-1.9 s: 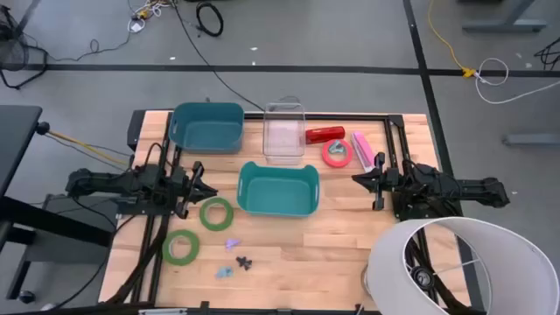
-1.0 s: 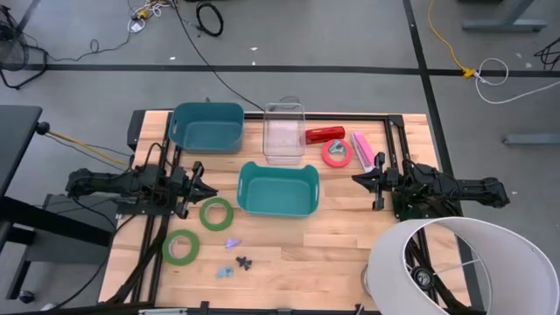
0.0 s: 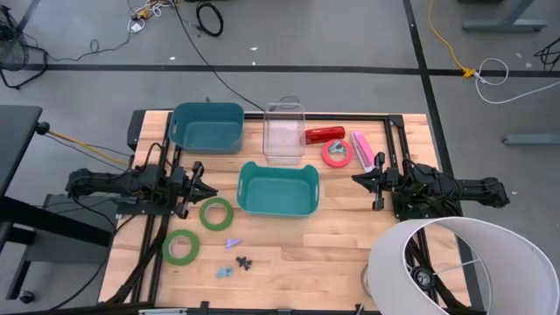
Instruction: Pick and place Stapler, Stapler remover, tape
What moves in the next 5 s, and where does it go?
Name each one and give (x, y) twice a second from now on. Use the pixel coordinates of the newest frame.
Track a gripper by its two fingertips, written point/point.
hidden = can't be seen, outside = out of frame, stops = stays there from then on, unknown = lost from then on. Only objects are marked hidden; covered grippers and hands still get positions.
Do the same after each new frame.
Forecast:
robot's left gripper: (217, 192)/(217, 194) (217, 192)/(217, 194) (217, 192)/(217, 194) (218, 188)/(217, 191) (217, 189)/(217, 191) (211, 184)/(210, 186) (216, 183)/(215, 185) (226, 185)/(225, 187) (227, 193)/(227, 195) (215, 187)/(216, 190) (214, 192)/(214, 194)

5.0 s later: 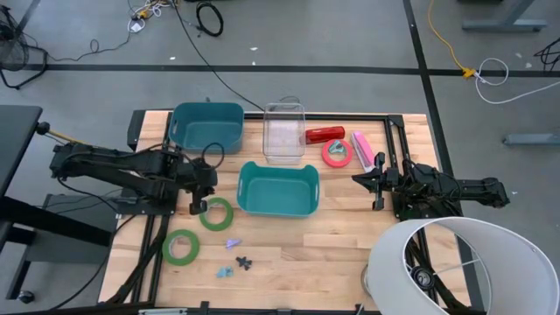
green tape roll: (216, 214) (216, 214) (216, 214) (216, 214) (216, 214) (216, 214) (216, 214) (216, 214) (215, 214) (213, 206) (218, 179)
robot's left gripper: (214, 192)/(214, 194) (215, 194)/(215, 196) (210, 199)/(211, 203) (203, 195)/(209, 208) (202, 198)/(210, 212) (207, 198)/(216, 211) (209, 198)/(216, 210) (210, 201)/(214, 207) (208, 202)/(211, 206) (200, 197)/(203, 202) (217, 167)/(220, 171)

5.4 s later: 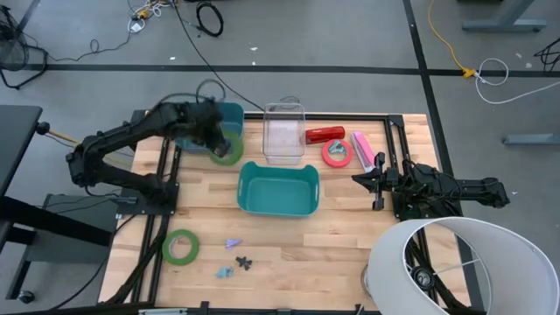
green tape roll: (226, 148) (227, 130) (227, 130) (226, 130) (227, 126) (219, 122) (212, 123) (207, 129) (204, 133) stops
robot's left gripper: (215, 138)/(219, 141) (217, 124)/(221, 126) (213, 125)/(218, 126) (212, 127)/(217, 128) (214, 125)/(219, 126) (203, 117)/(208, 119) (197, 120)/(202, 121) (197, 125)/(203, 128) (194, 124)/(209, 128) (200, 126)/(214, 133) (207, 131)/(219, 141)

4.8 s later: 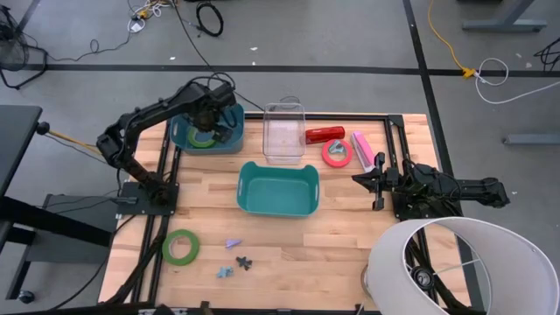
robot's left gripper: (204, 129)/(217, 138) (213, 141)/(224, 151) (214, 160)/(223, 173) (218, 184)/(222, 201) (226, 200)/(228, 217) (223, 209)/(228, 226) (224, 216)/(229, 233) (225, 225)/(230, 241) (227, 233)/(232, 250) (228, 233)/(234, 250) (220, 227)/(225, 245)

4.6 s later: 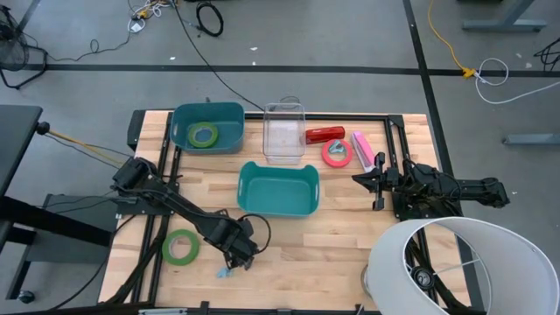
robot's left gripper: (229, 233)/(234, 250) (219, 228)/(223, 247) (224, 232)/(227, 251) (224, 234)/(227, 252) (230, 238)/(232, 254) (231, 232)/(234, 248) (230, 233)/(233, 244) (231, 234)/(232, 242) (234, 238)/(235, 242) (235, 242)/(235, 242) (234, 243)/(234, 243)

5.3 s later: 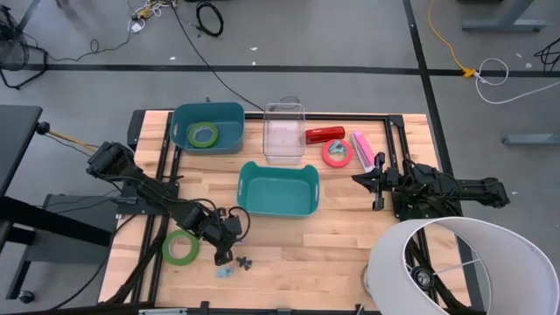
purple staple remover: (235, 242) (241, 242) (257, 230) (272, 196) (278, 158) (280, 131) (279, 128) (280, 138) (281, 148) stops
robot's left gripper: (233, 242)/(233, 243) (236, 246)/(236, 246) (257, 235)/(257, 235) (270, 198)/(270, 198) (279, 156)/(279, 156) (276, 127)/(276, 127) (280, 130)/(280, 130) (284, 131)/(285, 132) (280, 129)/(287, 138) (275, 151)/(279, 162) (271, 186)/(272, 199)

